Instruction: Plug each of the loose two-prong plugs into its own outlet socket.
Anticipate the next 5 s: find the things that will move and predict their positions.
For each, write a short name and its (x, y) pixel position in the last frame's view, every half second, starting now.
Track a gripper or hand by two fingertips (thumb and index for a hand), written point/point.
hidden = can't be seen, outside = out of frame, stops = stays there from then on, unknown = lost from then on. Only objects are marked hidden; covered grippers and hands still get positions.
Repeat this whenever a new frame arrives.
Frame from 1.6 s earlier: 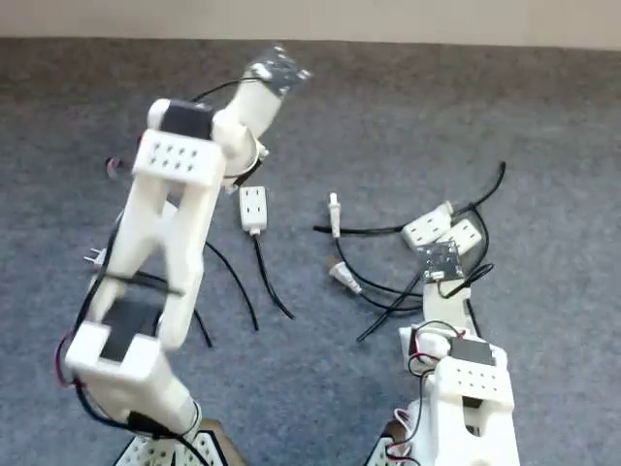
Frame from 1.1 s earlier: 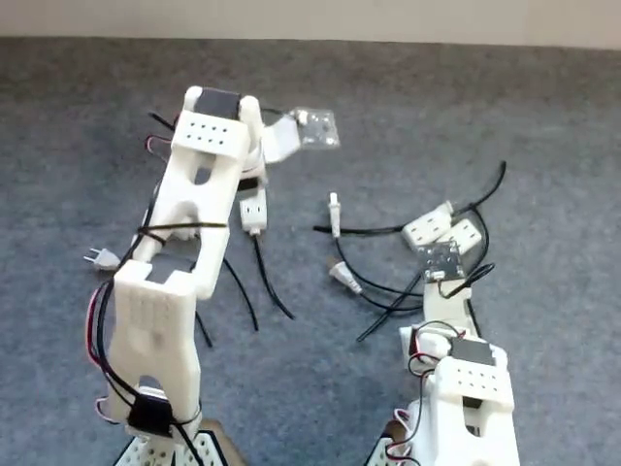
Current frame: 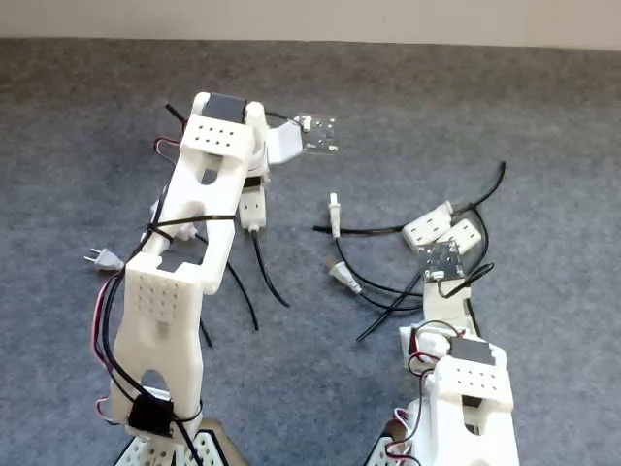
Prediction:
white outlet socket with black cord: (252, 206) (254, 213) (256, 221) (256, 221) (252, 219) (248, 218) (247, 223) (251, 208) (252, 122) (244, 109) (240, 116)
white two-prong plug with black cord: (237, 186) (240, 193) (244, 200) (244, 201) (233, 196) (222, 198) (221, 215) (227, 198) (228, 124) (219, 108) (216, 111)
left gripper: (242, 190)/(243, 202) (245, 196)/(245, 208) (248, 202)/(248, 214) (247, 202)/(249, 215) (231, 197)/(259, 201) (219, 199)/(266, 198) (228, 223)/(265, 225) (239, 205)/(263, 208) (240, 118)/(265, 122) (225, 99)/(268, 94) (172, 110)/(214, 103)
human hand: outside outside outside outside outside outside outside outside (80, 448)/(97, 462) (47, 464)/(98, 459) outside

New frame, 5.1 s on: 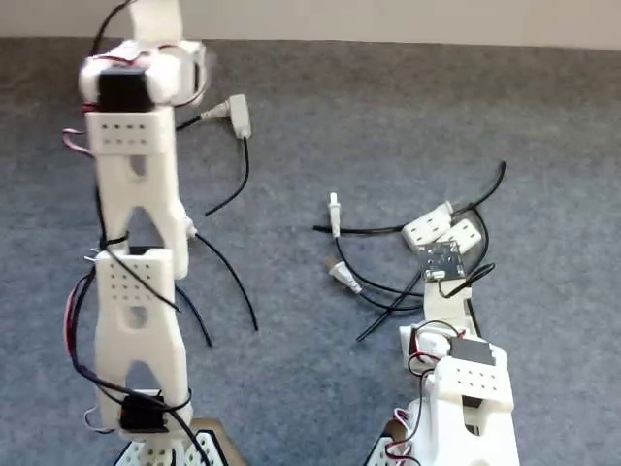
white outlet socket with black cord: (174, 219) (174, 219) (175, 219) (183, 215) (191, 211) (197, 208) (195, 208) (190, 210) (224, 220) (263, 239) (268, 254)
left gripper: (160, 114)/(201, 107) (143, 177)/(181, 167) (132, 227)/(167, 214) (144, 220)/(179, 206) (157, 214)/(191, 198) (167, 210)/(201, 193) (175, 213)/(205, 203) (178, 212)/(202, 208) (213, 218)/(235, 217) (252, 233)/(275, 237) (253, 246)/(284, 252)

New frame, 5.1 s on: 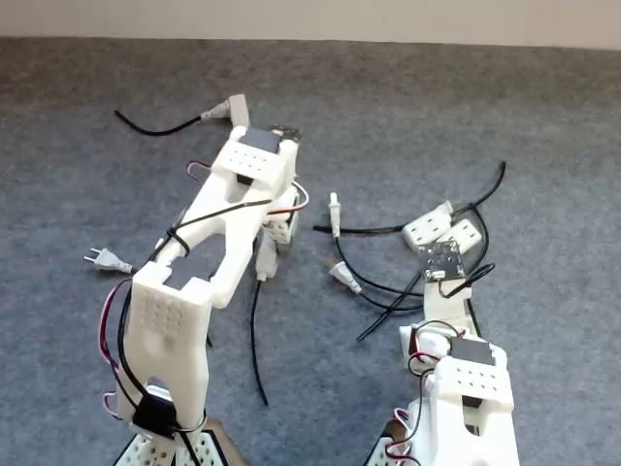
white outlet socket with black cord: (268, 255) (227, 251) (223, 252) (223, 252) (215, 251) (207, 252) (203, 255) stops
white two-prong plug with black cord: (109, 260) (109, 260) (109, 260) (109, 260) (109, 260) (107, 257) (105, 253) (103, 249) (102, 246) (98, 246) (96, 245)
left gripper: (251, 247)/(286, 252) (209, 248)/(242, 250) (172, 251)/(209, 253) (195, 242)/(232, 247) (187, 239)/(223, 243) (158, 249)/(188, 245) (128, 264)/(151, 249) (98, 280)/(115, 252) (97, 258)/(117, 233) (92, 256)/(109, 233) (91, 256)/(104, 238)

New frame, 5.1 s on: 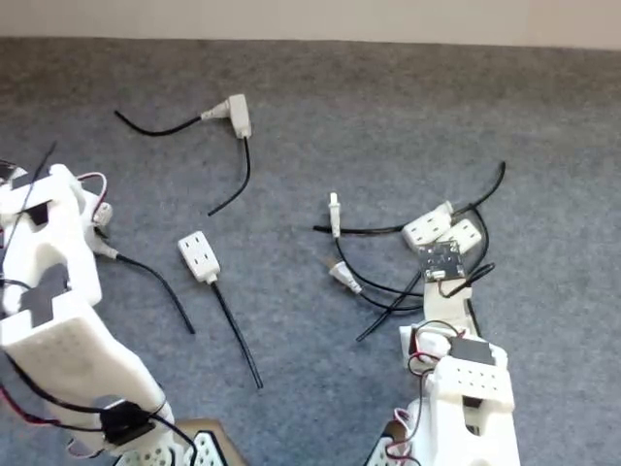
white two-prong plug with black cord: (96, 245) (111, 205) (214, 211) (241, 209) (268, 207) (290, 207) (296, 214) hidden (299, 216) stops
left gripper: (91, 254)/(105, 238) (103, 207)/(118, 197) (206, 205)/(224, 208) (232, 205)/(254, 209) (258, 206)/(283, 210) (280, 207)/(307, 212) (285, 212)/(311, 218) (289, 217)/(314, 222) (290, 211)/(315, 218) stops
right gripper: (430, 275)/(441, 275) (430, 275)/(441, 275) (430, 275)/(441, 275) (432, 250)/(444, 249) (433, 226)/(446, 224) (409, 205)/(423, 202) (288, 204)/(309, 194) (278, 206)/(296, 197) (359, 183)/(374, 180) (355, 179)/(369, 175) (278, 188)/(293, 182)

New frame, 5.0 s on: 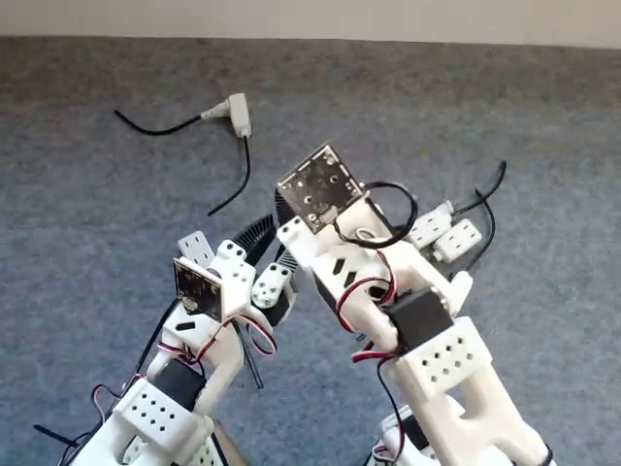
white two-prong plug with black cord: (296, 214) (295, 211) (296, 212) (240, 200) (204, 197) (199, 209) (197, 223) (192, 232) stops
left gripper: (287, 208)/(312, 215) (284, 206)/(310, 214) (286, 206)/(311, 215) (228, 199)/(254, 199) (192, 201)/(216, 196) (189, 217)/(209, 210) (186, 238)/(206, 227) (177, 252)/(200, 237) (174, 252)/(197, 237) (177, 248)/(200, 234) (179, 244)/(202, 231)
right gripper: (278, 188)/(293, 182) (340, 183)/(353, 180) (335, 148)/(348, 145) (383, 200)/(396, 198) (410, 239)/(423, 238) (408, 257)/(419, 257) (407, 265)/(418, 264) stops

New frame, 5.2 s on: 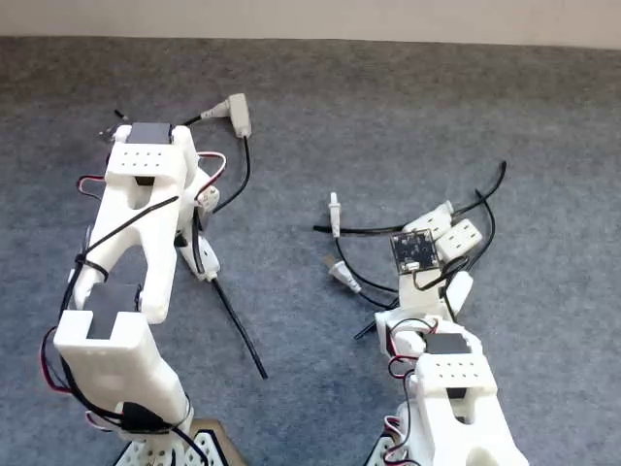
white outlet socket with black cord: (198, 254) (199, 254) (200, 254) (200, 255) (200, 255) (201, 251) (204, 244) (201, 239) (197, 234) (193, 229) (192, 229)
white two-prong plug with black cord: (193, 234) (194, 234) (197, 237) (199, 245) (200, 254) (202, 254) (203, 248) (200, 242) (194, 238) (187, 234) (184, 231)
left gripper: (180, 243)/(203, 230) (183, 242)/(204, 230) (185, 247)/(207, 235) (188, 256)/(209, 246) (191, 265)/(212, 258) (193, 265)/(215, 257) (194, 258)/(219, 249) (190, 253)/(215, 243) (183, 246)/(207, 237) (175, 237)/(199, 230) (173, 232)/(195, 228)

